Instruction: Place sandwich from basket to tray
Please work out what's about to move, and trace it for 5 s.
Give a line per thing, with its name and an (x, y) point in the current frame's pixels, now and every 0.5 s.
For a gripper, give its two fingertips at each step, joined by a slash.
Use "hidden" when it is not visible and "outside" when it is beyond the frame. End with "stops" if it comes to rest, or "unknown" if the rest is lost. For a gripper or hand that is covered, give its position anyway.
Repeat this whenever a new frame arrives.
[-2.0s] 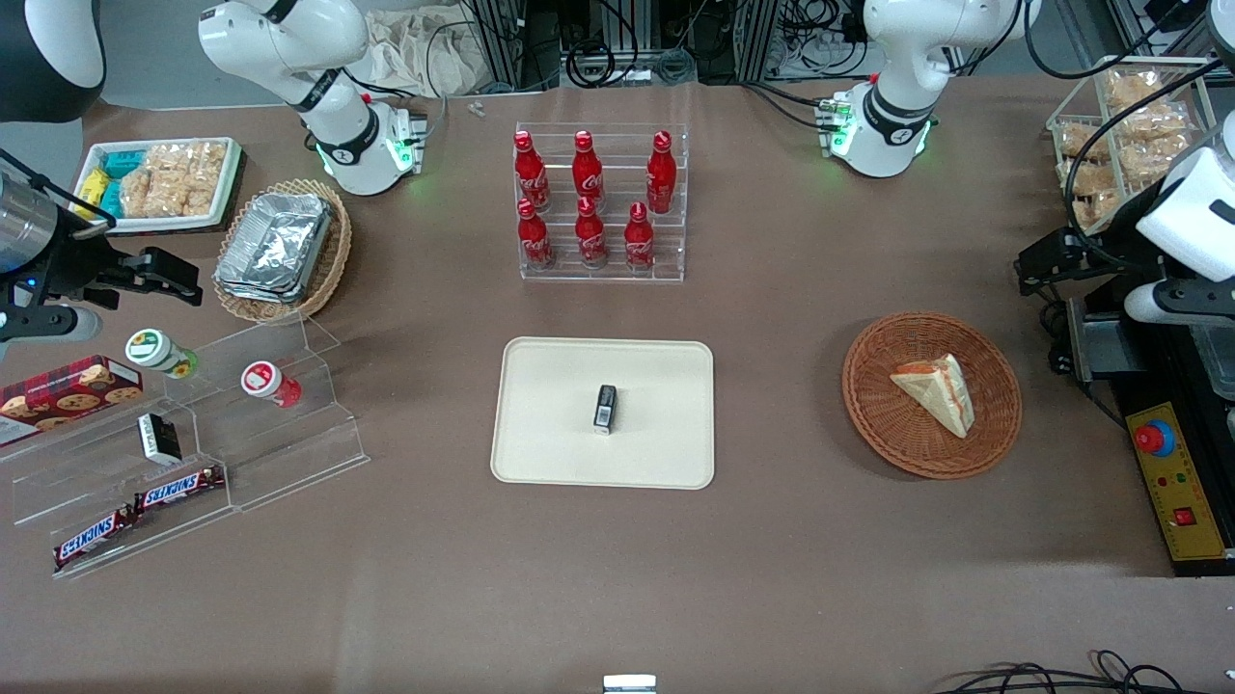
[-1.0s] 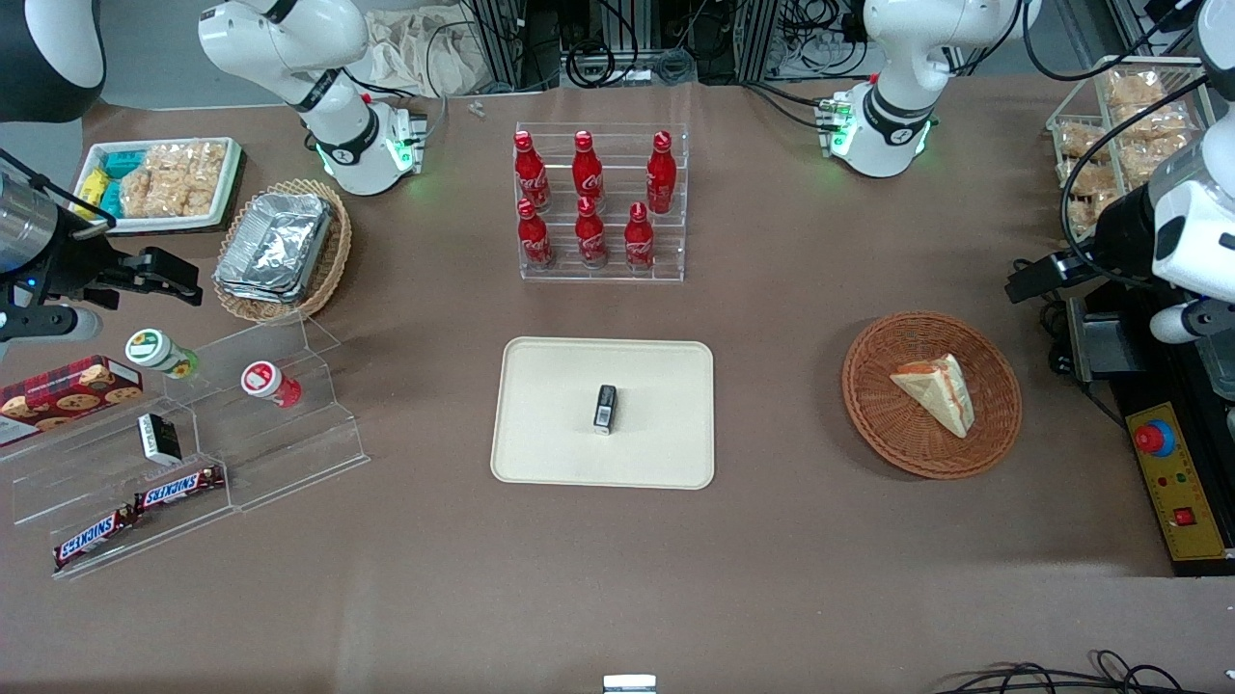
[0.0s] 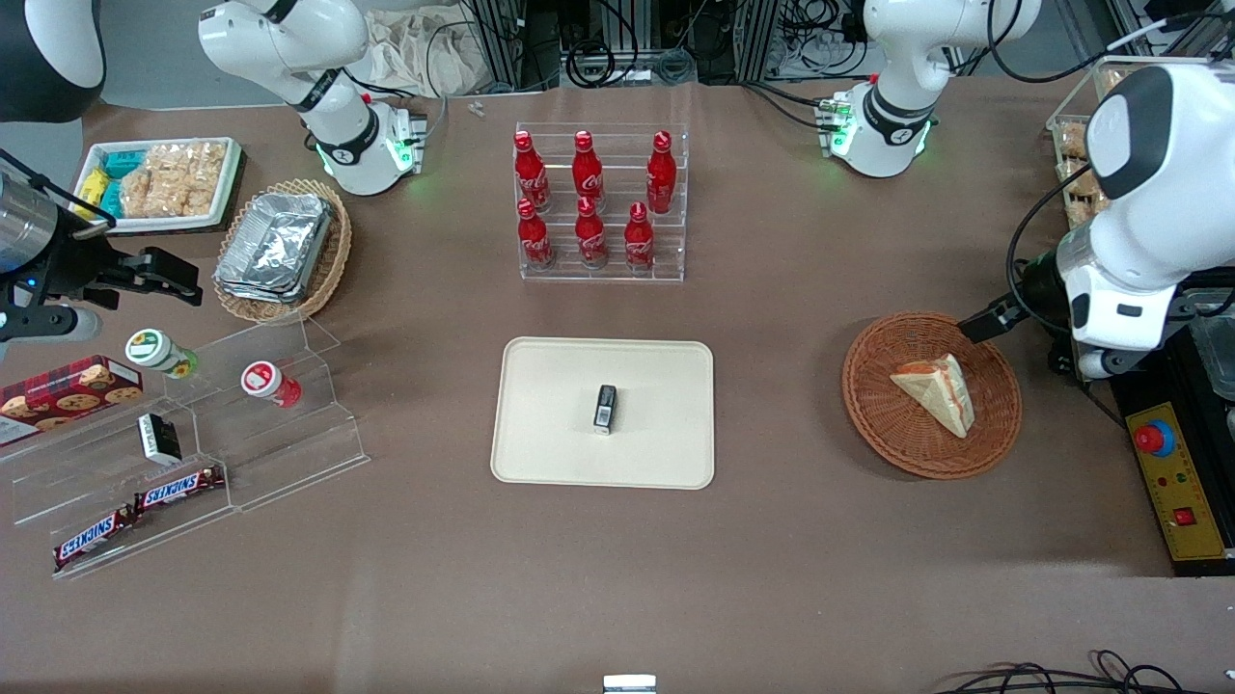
triangular sandwich: (938, 391) (938, 391) (938, 391) (938, 391) (938, 391) (938, 391) (947, 392) (975, 377) (977, 358) (927, 357) (864, 361)
gripper: (972, 341)/(1020, 304) (959, 369)/(997, 333) (944, 388)/(979, 353) (932, 399)/(966, 364) (924, 405)/(957, 370) (924, 401)/(946, 378) (938, 398)/(948, 386) (967, 378)/(976, 369) (990, 345)/(1002, 338) (939, 346)/(952, 341) (855, 349)/(869, 347)

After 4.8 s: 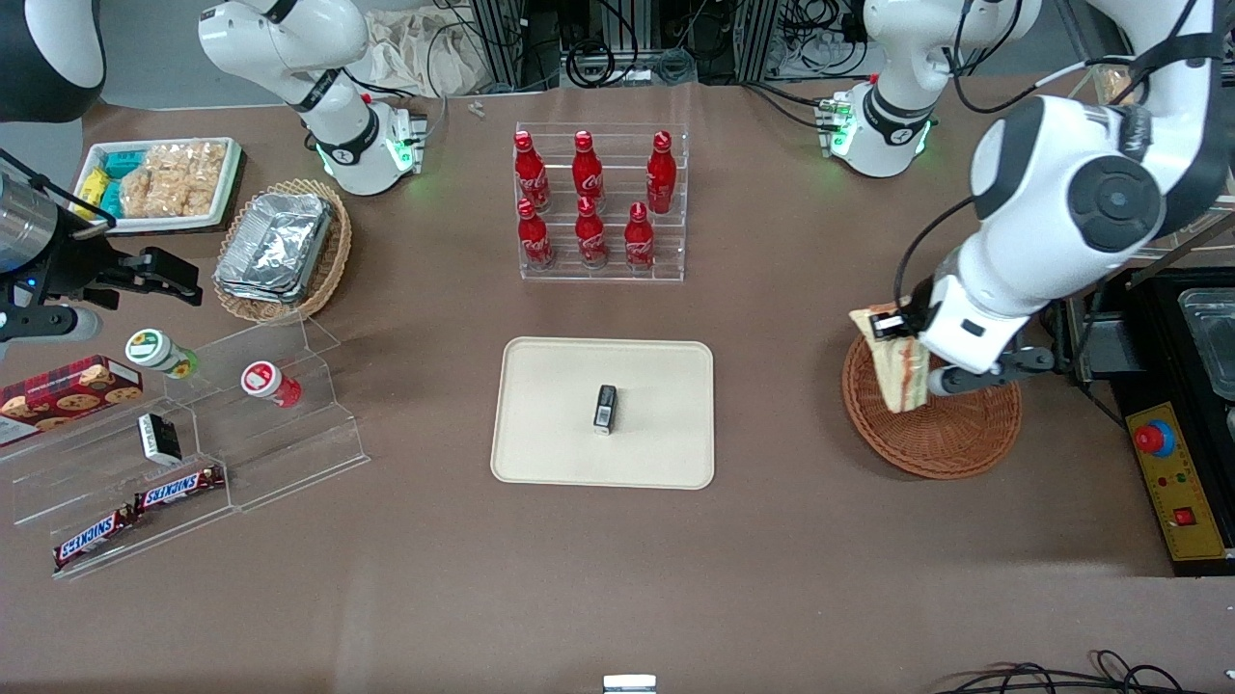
triangular sandwich: (895, 357) (813, 368) (752, 383) (707, 398) (691, 407) stops
gripper: (888, 345)/(901, 342) (803, 351)/(817, 350) (740, 361)/(753, 360) (695, 380)/(708, 379) (682, 394)/(694, 393) (674, 397)/(685, 397) (681, 400)/(692, 400) (682, 402)/(692, 401) (666, 402)/(706, 401) (662, 412)/(717, 407) (726, 412)/(788, 400)

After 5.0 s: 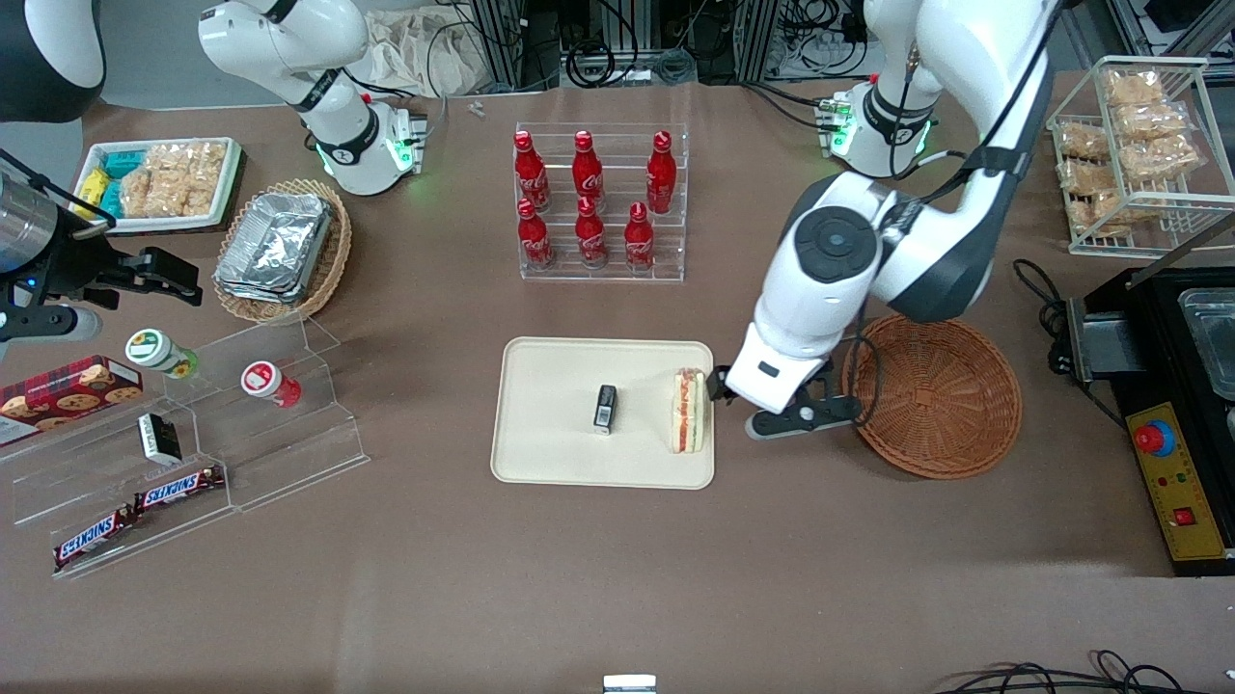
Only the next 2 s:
gripper: (730, 409)/(792, 397) (844, 371)/(912, 360) (938, 327)/(1009, 316) (1021, 290)/(1094, 276) (1031, 276)/(1110, 271)

